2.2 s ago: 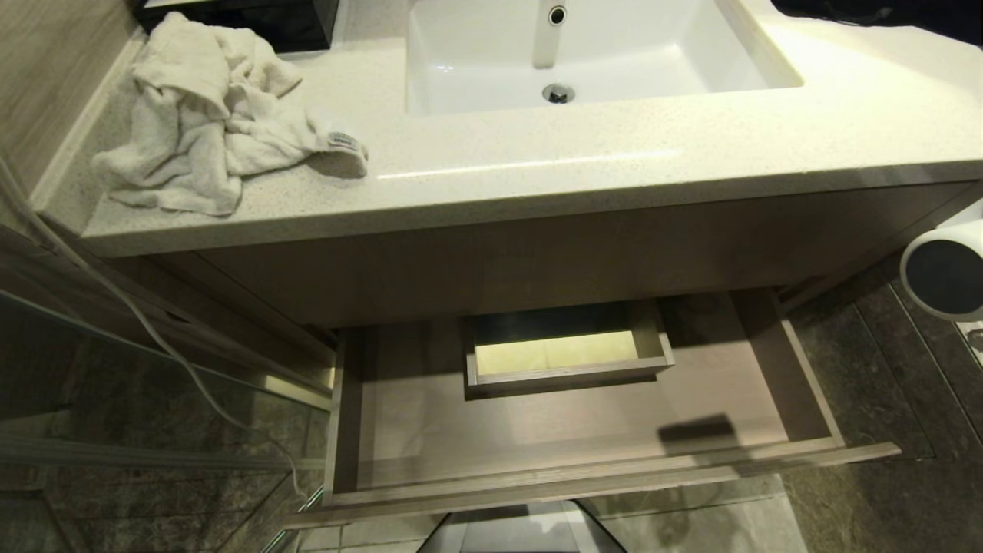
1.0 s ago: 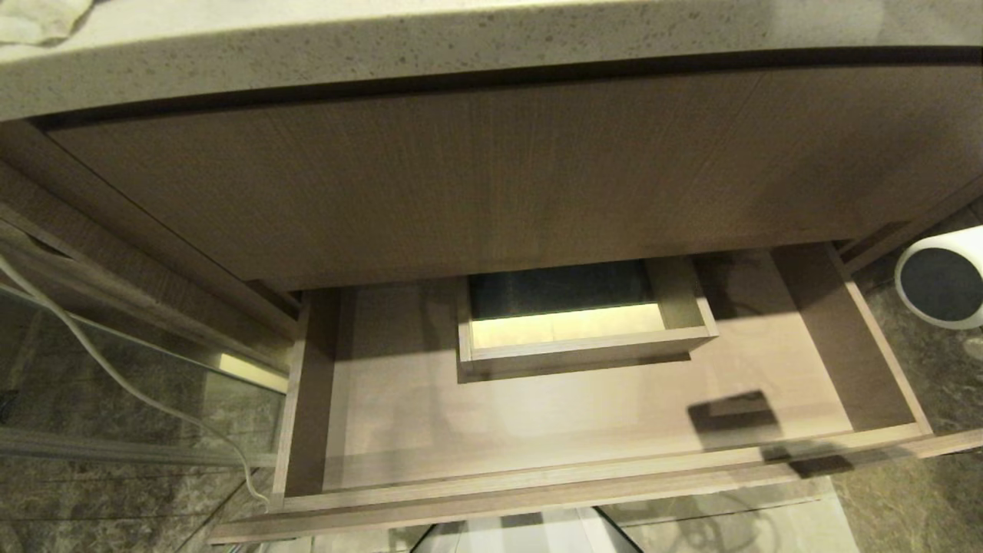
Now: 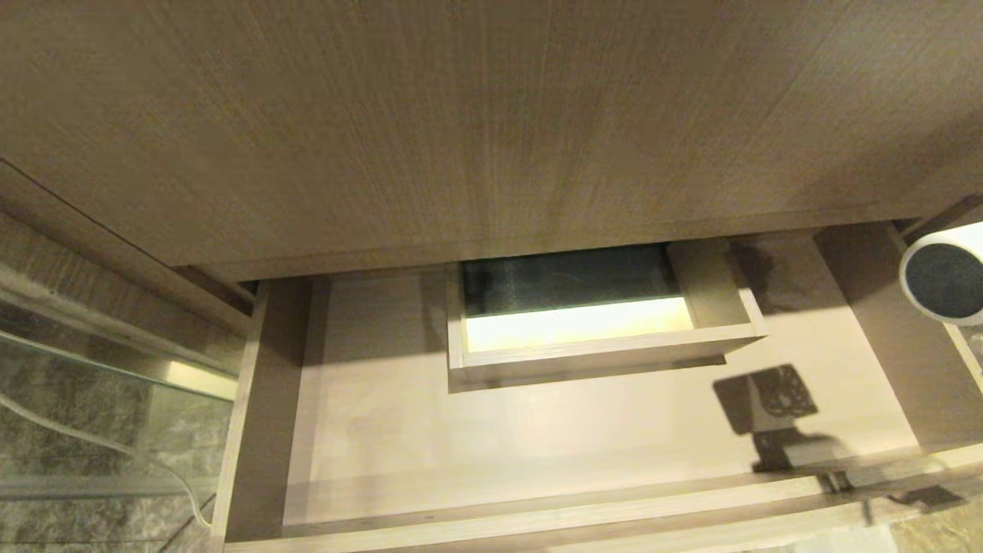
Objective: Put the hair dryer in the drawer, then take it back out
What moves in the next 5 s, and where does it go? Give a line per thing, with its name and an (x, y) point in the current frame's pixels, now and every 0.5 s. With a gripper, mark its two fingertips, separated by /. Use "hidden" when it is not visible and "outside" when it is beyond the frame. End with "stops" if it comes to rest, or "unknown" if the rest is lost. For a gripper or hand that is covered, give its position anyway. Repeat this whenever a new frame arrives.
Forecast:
white hair dryer: (955, 287) (944, 277) (932, 302) (919, 330) (895, 329) (870, 326) (845, 323) (848, 339) (852, 355) (854, 366) (854, 366)
robot's right gripper: outside (954, 298)/outside (927, 330)/(953, 318) (903, 360)/(926, 348) (863, 337)/(883, 326) (827, 332)/(843, 322) (801, 318)/(814, 306) (830, 319)/(843, 307) (850, 339)/(875, 316) (893, 331)/(917, 312) outside

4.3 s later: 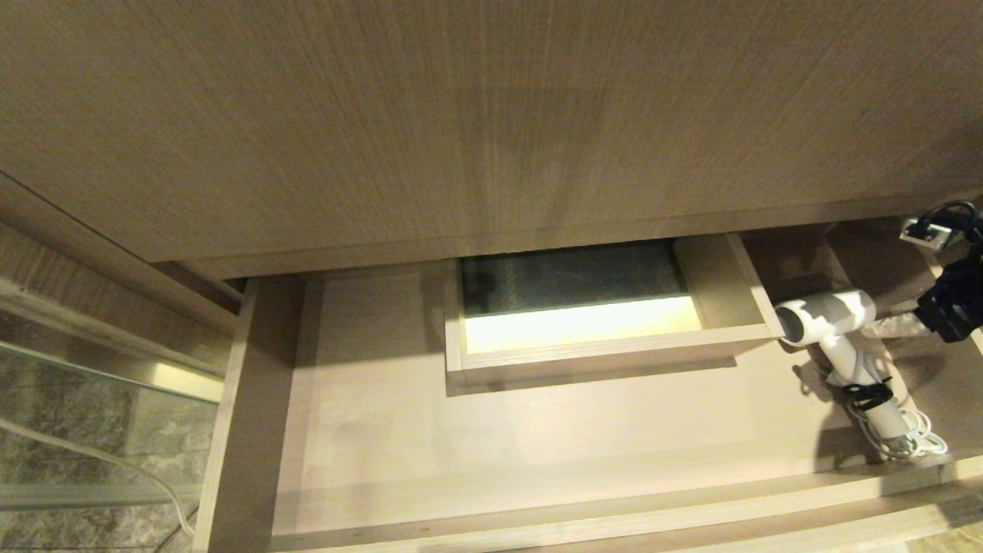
white hair dryer: (854, 366) (854, 366) (854, 366) (854, 366) (854, 366) (824, 309) hidden hidden hidden hidden hidden
wooden vanity drawer: (593, 384) (593, 384) (593, 384) (593, 384) (593, 384) (585, 339) (573, 285) (565, 255) stops
robot's right gripper: (867, 331)/(897, 307) (972, 378)/(973, 377) outside outside outside outside (960, 327)/(963, 327) outside outside outside outside

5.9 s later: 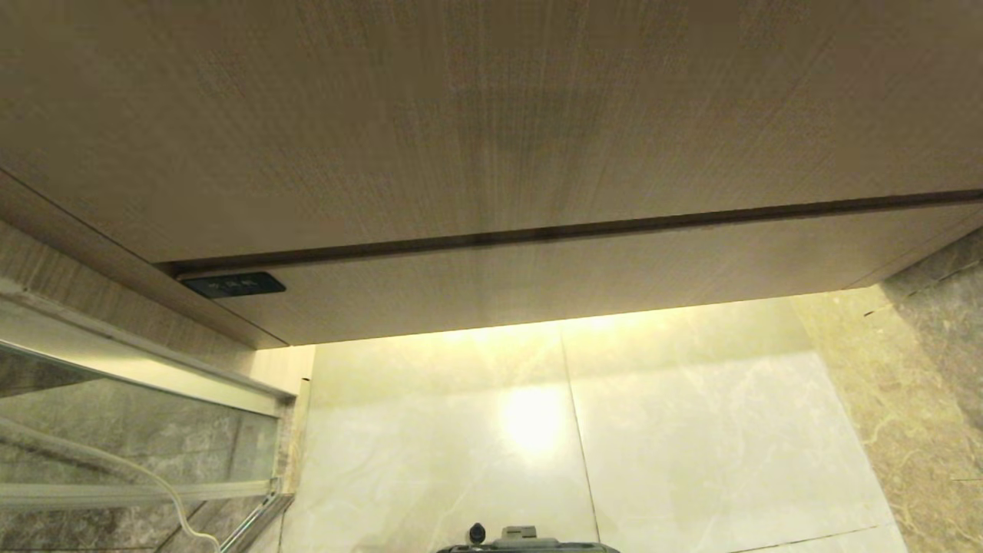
wooden vanity drawer: (565, 253) (565, 253) (565, 253) (565, 253) (565, 253) (565, 253) (565, 253) (565, 253) (567, 261) (571, 278) (576, 299)
robot's right gripper: outside outside (786, 331)/(804, 285) (751, 311)/(765, 233) (738, 308)/(763, 226) (710, 293)/(742, 211) (691, 291)/(721, 211) (677, 288)/(706, 209) (689, 319)/(708, 242) (721, 359)/(732, 281) (737, 373)/(753, 292)

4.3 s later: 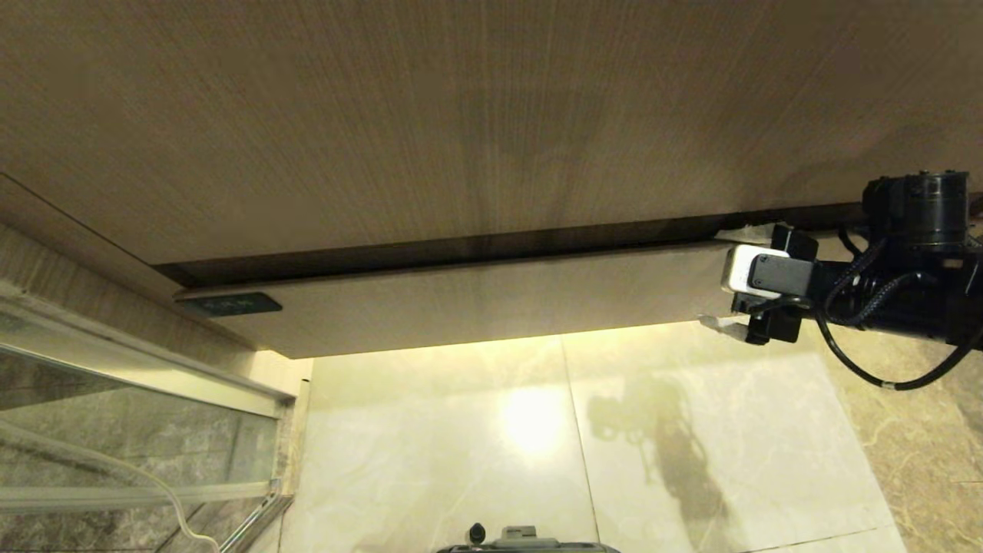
white hair dryer: hidden hidden (796, 266) (797, 267) (798, 268) (806, 281) (819, 300) (835, 327) (844, 346) stops
wooden vanity drawer: (568, 269) (573, 289) (578, 307) (578, 309) (578, 310) (580, 320) (584, 336) (588, 361) (592, 379) stops
robot's right gripper: (705, 338)/(720, 260) (730, 372)/(741, 292) (770, 356)/(803, 266) outside outside (932, 409)/outside (922, 342)/(924, 342) (895, 338)/(897, 337) (845, 327)/(882, 314) (834, 351)/(878, 328) (813, 336)/(863, 315)

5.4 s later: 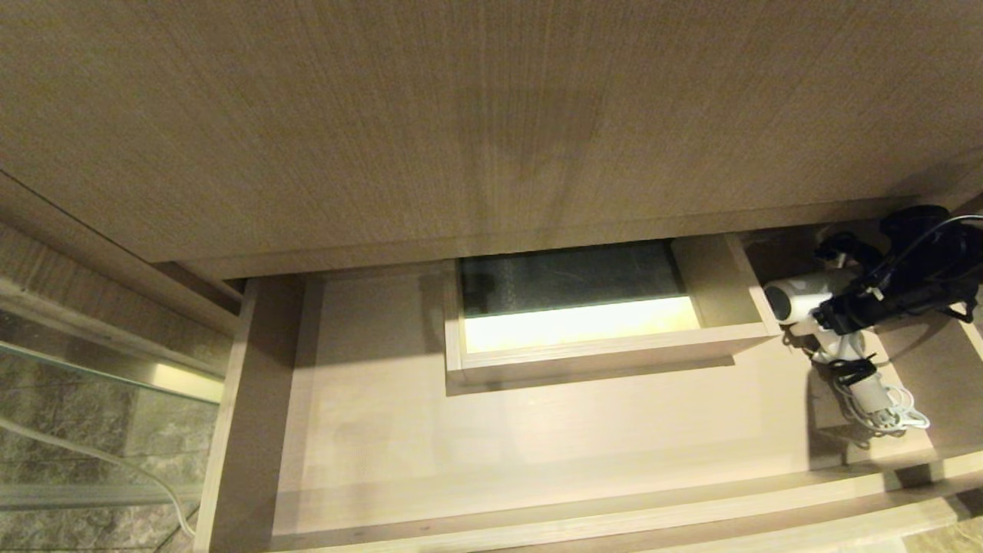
white hair dryer: (840, 343) (839, 330) (863, 334) (906, 351) (937, 352) (964, 342) (974, 310) hidden hidden hidden hidden
robot's right gripper: (788, 329)/(837, 312) (792, 316)/(812, 309) (817, 313)/(836, 305) (863, 335)/(883, 323) (916, 358)/(938, 343) (970, 356)/outside outside outside outside outside outside

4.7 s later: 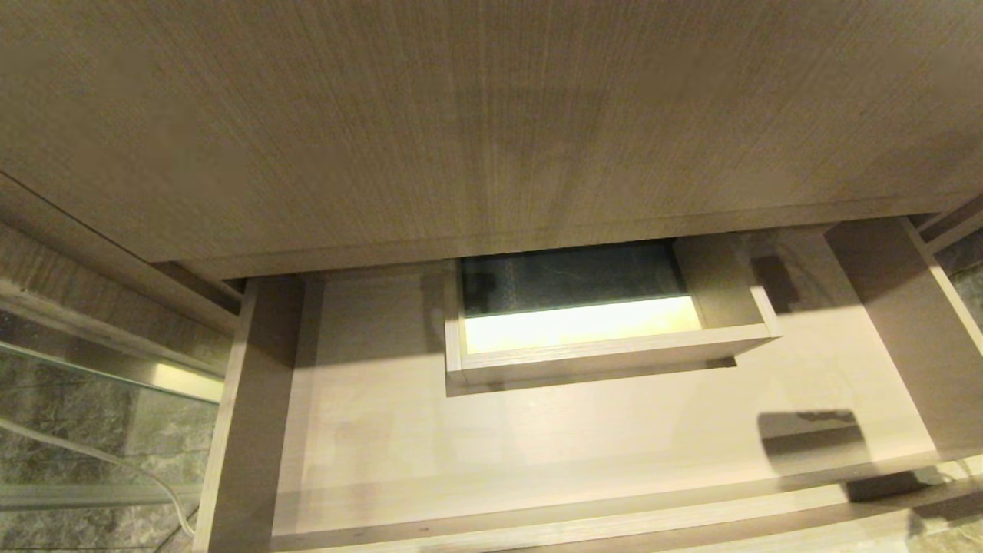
wooden vanity drawer: (593, 384) (593, 386) (590, 393) (586, 401) (584, 409) (582, 417) (579, 422) (577, 429) (579, 452) (583, 481) (584, 496)

